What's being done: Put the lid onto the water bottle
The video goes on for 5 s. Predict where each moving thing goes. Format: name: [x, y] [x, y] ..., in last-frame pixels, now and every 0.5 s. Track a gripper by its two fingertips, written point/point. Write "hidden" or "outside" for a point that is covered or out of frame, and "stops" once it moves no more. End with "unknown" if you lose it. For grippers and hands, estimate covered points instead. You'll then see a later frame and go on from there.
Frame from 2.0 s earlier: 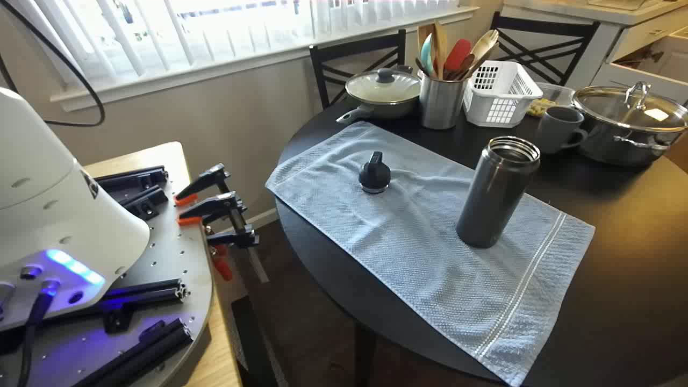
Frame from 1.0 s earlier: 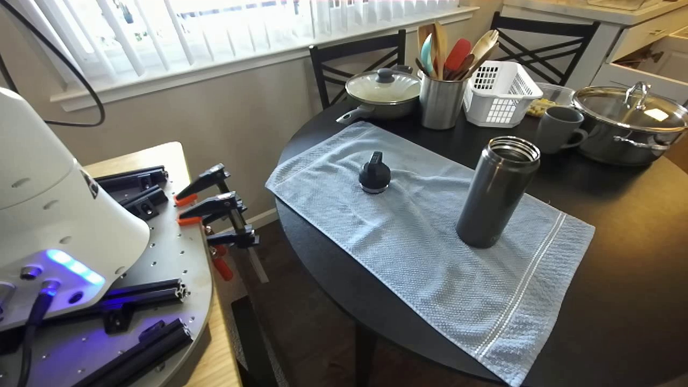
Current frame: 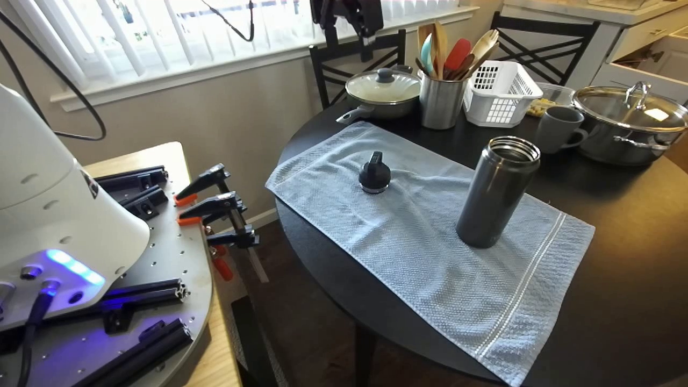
gripper: [366, 60]/[336, 52] [369, 63]/[338, 54] [377, 83]/[344, 74] [364, 109]/[332, 100] [401, 132]/[364, 126] [400, 136]/[364, 131] [392, 148]/[356, 142] [386, 164]/[351, 156] [390, 166]/[360, 159] [386, 164]/[372, 161] [384, 163]/[375, 161]

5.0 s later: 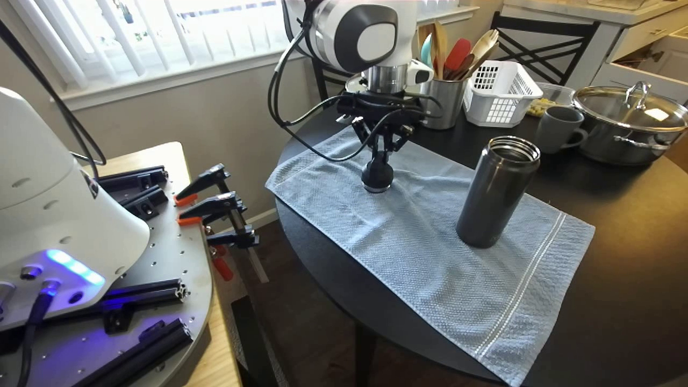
black bottle lid with loop handle: [377, 172] [402, 136] [448, 92] [501, 93] [519, 107] [524, 113] [530, 119] [527, 127] [516, 127] stops
gripper: [384, 163]/[375, 161] [408, 125]/[398, 124] [460, 77]/[448, 77] [520, 74]/[504, 74] [535, 88]/[518, 87] [536, 105]/[522, 101] [548, 103]/[536, 99] [546, 113]/[535, 108] [533, 117]/[522, 112] [539, 113]/[528, 108] [542, 112]/[529, 106]

